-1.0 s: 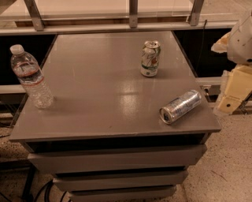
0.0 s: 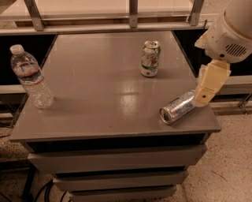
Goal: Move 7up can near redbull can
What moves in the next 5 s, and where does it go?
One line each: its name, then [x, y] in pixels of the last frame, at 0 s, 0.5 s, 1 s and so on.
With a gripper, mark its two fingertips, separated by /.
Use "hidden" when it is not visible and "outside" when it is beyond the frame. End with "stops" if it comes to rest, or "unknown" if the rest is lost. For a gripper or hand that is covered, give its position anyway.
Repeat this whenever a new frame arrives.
white and green 7up can: [150, 59] [150, 59] [150, 59] [150, 59] [150, 59] [150, 59] [150, 59] [148, 58] [146, 57] [143, 57] [138, 57]
robot gripper: [198, 105]/[195, 101] [184, 98]/[181, 94] [174, 93]/[171, 89] [166, 90]/[164, 86] [158, 86]/[157, 83] [154, 87]/[152, 83] [149, 86]/[147, 82] [144, 83]/[142, 80] [139, 79]/[137, 75] [131, 75]/[129, 72] [123, 74]/[121, 71]

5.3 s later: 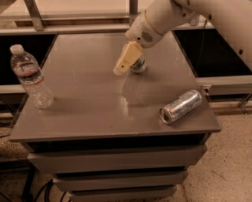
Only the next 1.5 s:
white and green 7up can: [135, 58] [123, 74] [120, 80] [121, 81]
robot gripper: [117, 74]/[115, 70] [110, 74]/[109, 71] [106, 75]/[104, 71] [104, 75]/[102, 71]

